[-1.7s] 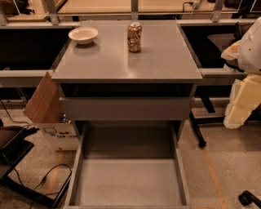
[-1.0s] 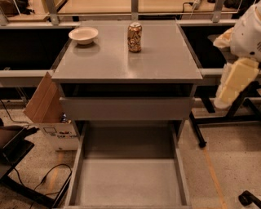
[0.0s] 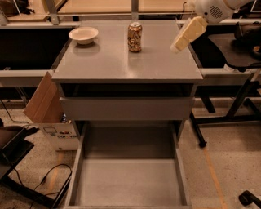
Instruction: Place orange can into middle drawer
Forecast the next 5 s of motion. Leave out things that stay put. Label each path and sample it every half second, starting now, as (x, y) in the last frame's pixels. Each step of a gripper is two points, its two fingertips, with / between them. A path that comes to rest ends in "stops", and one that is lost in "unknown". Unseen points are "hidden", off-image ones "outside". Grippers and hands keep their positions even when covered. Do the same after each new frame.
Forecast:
robot gripper: (174, 49)/(186, 4) (168, 43)/(185, 1) (159, 40)/(179, 0) (149, 38)/(170, 1) (141, 39)/(164, 6) (134, 40)/(159, 14) (130, 42)/(156, 20) (126, 42)/(152, 24) (123, 41)/(144, 26) (122, 39)/(135, 27) (123, 36)/(128, 30)

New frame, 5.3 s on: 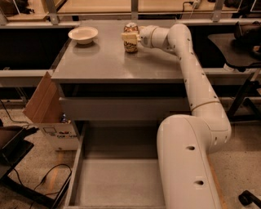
orange can: (131, 38) (127, 35) (124, 26) (130, 17) (141, 30) (154, 55) (168, 79) (155, 107) (145, 125) (134, 136) (120, 141)
robot gripper: (122, 36)/(126, 30) (118, 34)/(122, 26) (115, 26)/(120, 17) (120, 15)/(125, 6) (130, 29)/(136, 18) (143, 55)/(149, 42) (156, 82)/(163, 67) (145, 109)/(151, 95) (135, 127)/(141, 114) (125, 138)/(130, 126) (112, 145)/(117, 131)

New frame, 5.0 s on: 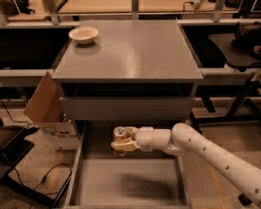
orange can: (120, 141) (110, 146) (104, 153) (102, 160) (101, 162) (100, 162) (100, 163) (100, 166) stops
robot gripper: (112, 145)/(117, 131) (102, 151)/(107, 138) (97, 157)/(102, 144) (95, 163)/(100, 151) (95, 165)/(99, 153) (93, 166)/(98, 152) (93, 167)/(98, 149) (95, 174)/(102, 146) (97, 178)/(104, 145) (107, 183)/(112, 147) (117, 193)/(119, 153)

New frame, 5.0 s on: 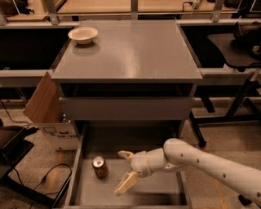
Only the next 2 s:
robot gripper: (117, 193)/(119, 153) (122, 188)/(126, 145) (122, 186)/(125, 141) (135, 182)/(135, 134) (157, 176)/(151, 124)

